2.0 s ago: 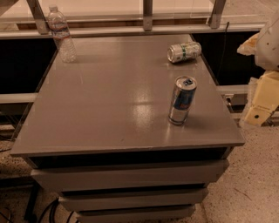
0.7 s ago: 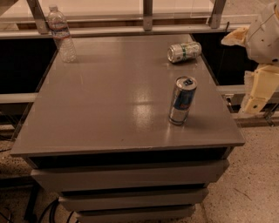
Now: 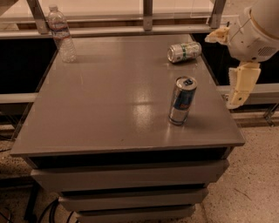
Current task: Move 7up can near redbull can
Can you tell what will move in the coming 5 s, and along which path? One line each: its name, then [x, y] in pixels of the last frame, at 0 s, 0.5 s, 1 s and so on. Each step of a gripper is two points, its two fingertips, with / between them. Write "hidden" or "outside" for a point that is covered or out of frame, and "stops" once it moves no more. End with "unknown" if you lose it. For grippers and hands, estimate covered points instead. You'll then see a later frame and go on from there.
robot gripper: [206, 40]/[231, 106] [198, 37]/[223, 98] [190, 34]/[214, 91] [184, 33]/[209, 85] [185, 32]/[209, 84] [186, 31]/[210, 82] [188, 30]/[211, 79] [190, 27]/[211, 77] [190, 26]/[211, 75] [190, 25]/[209, 74] [189, 25]/[207, 74]

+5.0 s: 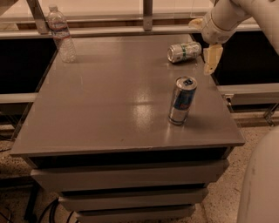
silver and green 7up can: [184, 52] [184, 52] [184, 52] [184, 52] [184, 52] [184, 52] [184, 52] [184, 52] [184, 52] [185, 54] [188, 61]
robot gripper: [189, 25]/[207, 74] [188, 25]/[205, 74] [187, 26]/[204, 74] [186, 26]/[203, 74] [184, 26]/[201, 74] [183, 27]/[198, 74] [182, 28]/[196, 75] [181, 30]/[196, 76] [180, 32]/[195, 78] [180, 37]/[193, 76] [180, 47]/[188, 71]

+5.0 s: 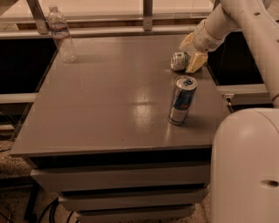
silver and green 7up can: [188, 61] [188, 59] [189, 59] [190, 58] [191, 54] [192, 51] [191, 49] [194, 47] [195, 47] [197, 50] [197, 56]
robot gripper: [180, 47]/[188, 71] [183, 49]/[187, 69] [184, 50]/[189, 69] [184, 48]/[189, 68] [184, 44]/[191, 64] [184, 41]/[191, 61] [183, 38]/[191, 59] [186, 36]/[194, 58] [187, 37]/[195, 58] [188, 39]/[197, 62] [189, 45]/[197, 68]

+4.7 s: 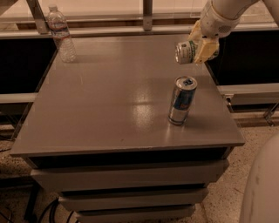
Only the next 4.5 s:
silver and green 7up can: [197, 51] [198, 59] [198, 68] [201, 75] [204, 82] [208, 89] [211, 94] [212, 98] [212, 100] [211, 100]
robot gripper: [189, 40]/[197, 63] [190, 48]/[197, 71] [191, 55]/[197, 79] [193, 62]/[199, 86] [196, 69]/[201, 94] [200, 75]/[204, 100] [203, 80]/[206, 105] [204, 84]/[208, 109] [204, 86]/[208, 112] [205, 82]/[211, 119]

